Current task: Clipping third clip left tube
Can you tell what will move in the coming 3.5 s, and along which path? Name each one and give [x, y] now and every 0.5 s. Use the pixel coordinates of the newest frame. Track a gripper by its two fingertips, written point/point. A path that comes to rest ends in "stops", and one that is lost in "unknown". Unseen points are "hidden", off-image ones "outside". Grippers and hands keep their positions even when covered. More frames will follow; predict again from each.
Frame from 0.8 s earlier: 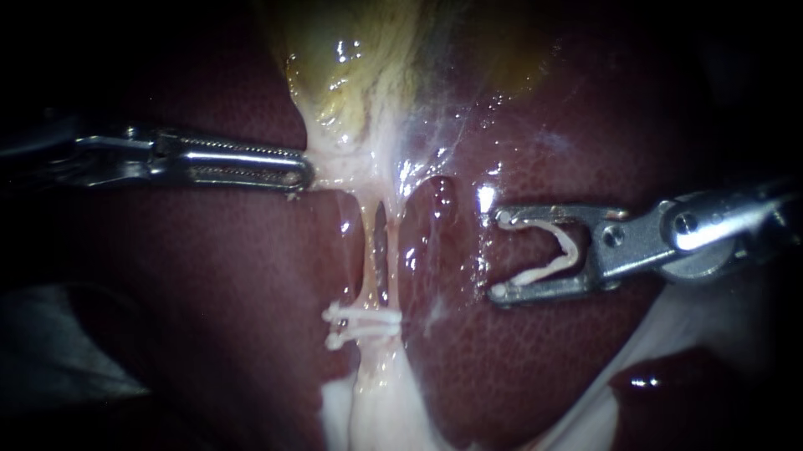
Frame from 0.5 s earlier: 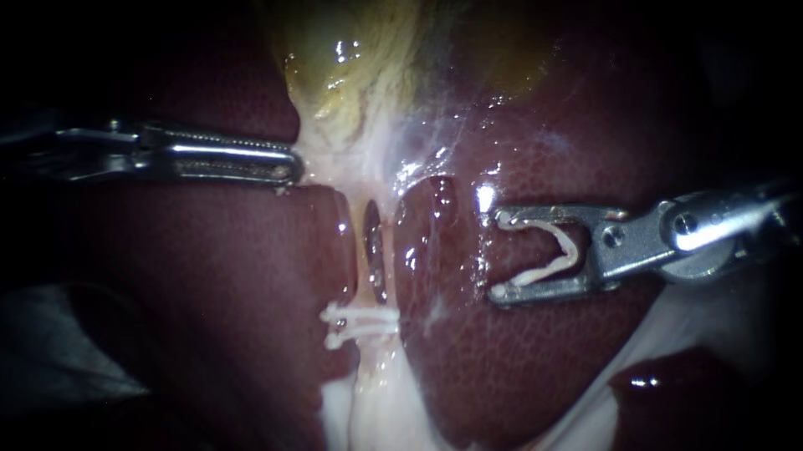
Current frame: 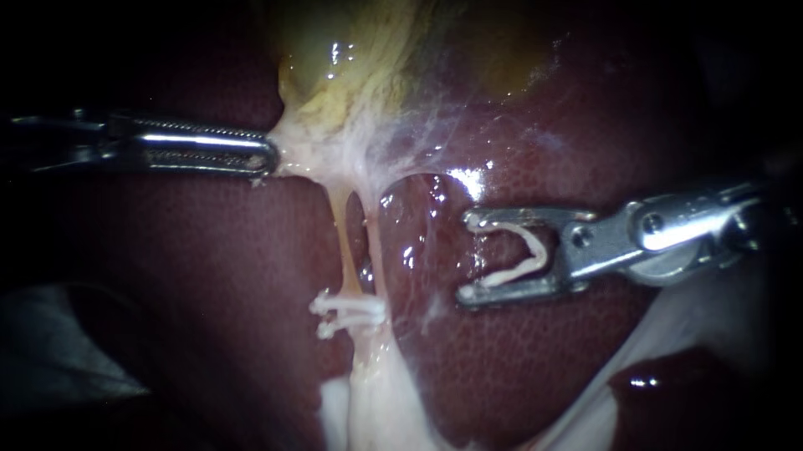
white surgical clip: [508, 256] [423, 255] [392, 247] [370, 250] [357, 249] [346, 248] [346, 241] [346, 238]
right gripper: [464, 217]/[458, 297] [384, 220]/[375, 292] [358, 217]/[348, 280] [338, 222]/[327, 281] [320, 222]/[312, 280] [304, 220]/[300, 278] [300, 236]/[300, 249] [300, 231]/[301, 248]

